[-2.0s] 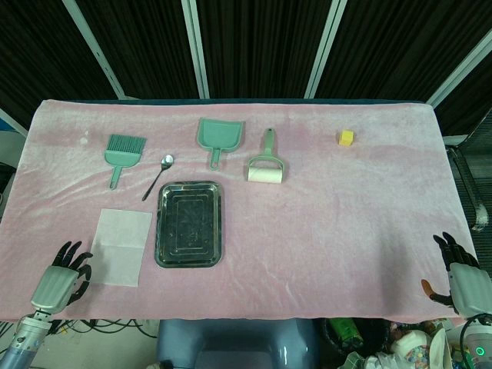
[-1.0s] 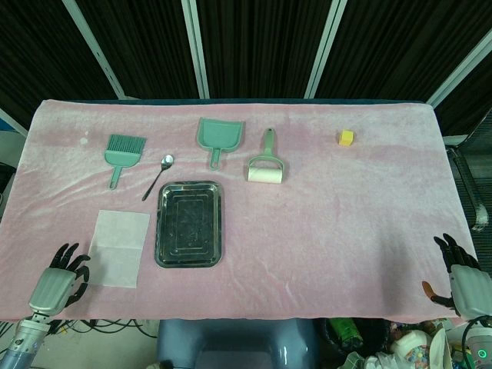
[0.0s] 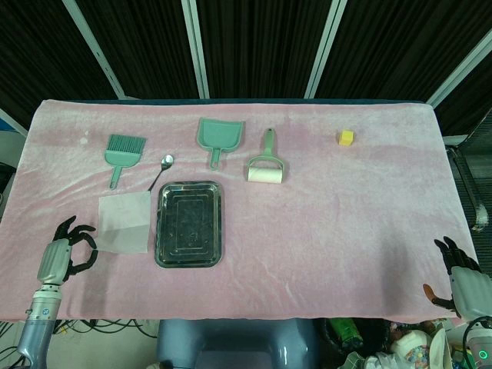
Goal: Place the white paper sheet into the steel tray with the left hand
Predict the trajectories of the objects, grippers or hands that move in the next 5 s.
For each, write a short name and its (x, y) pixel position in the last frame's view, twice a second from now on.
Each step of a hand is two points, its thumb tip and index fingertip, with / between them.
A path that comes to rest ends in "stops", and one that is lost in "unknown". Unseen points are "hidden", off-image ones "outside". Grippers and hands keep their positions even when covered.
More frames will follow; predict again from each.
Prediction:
white paper sheet: (124, 223) (130, 224) (131, 231) (146, 233) (166, 221) (185, 228) (190, 228) (192, 227) (195, 224) stops
left robot hand: (97, 251)/(95, 248) (113, 248)/(112, 245) (120, 245)/(118, 242) (137, 251)/(136, 248) (150, 239)/(150, 236) (158, 244)/(159, 242) (165, 251)/(165, 248) (163, 254)/(162, 251) (165, 252)/(165, 249) stops

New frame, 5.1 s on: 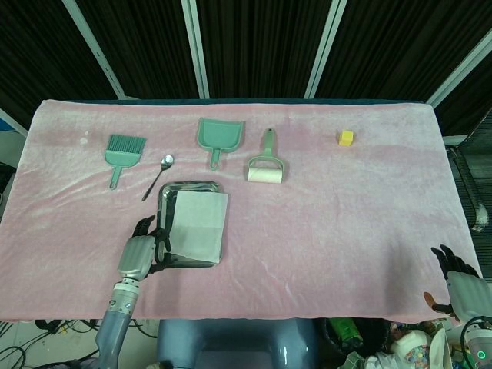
left robot hand: (168, 254)/(169, 251) (168, 249)/(168, 246) (166, 251)/(165, 246) (170, 256)/(171, 243) (169, 256)/(171, 232) (173, 237)/(181, 204) (185, 231)/(193, 198) (189, 231)/(198, 200) (189, 233)/(199, 202) (188, 236)/(198, 204) (187, 239)/(198, 207)
right robot hand: (425, 292)/(431, 248) (424, 293)/(430, 248) (424, 293)/(430, 249) (424, 294)/(430, 250) (424, 295)/(430, 250) (425, 295)/(430, 251) (425, 295)/(431, 251) (424, 292)/(430, 248) (423, 286)/(429, 241) (422, 281)/(430, 236) (423, 281)/(431, 236)

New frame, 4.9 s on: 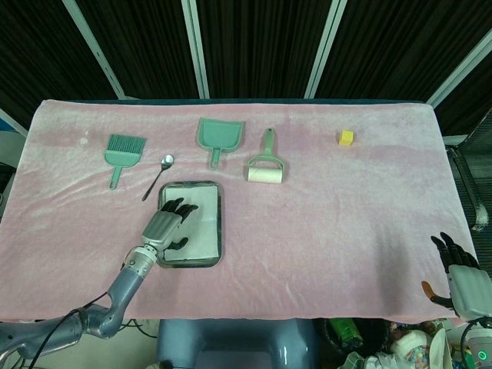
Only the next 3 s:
left robot hand: (187, 238)/(198, 207) (188, 241)/(198, 210) (188, 242)/(198, 211) (188, 241)/(199, 210) (185, 235)/(197, 203) (149, 229)/(157, 194) (108, 237)/(109, 199)

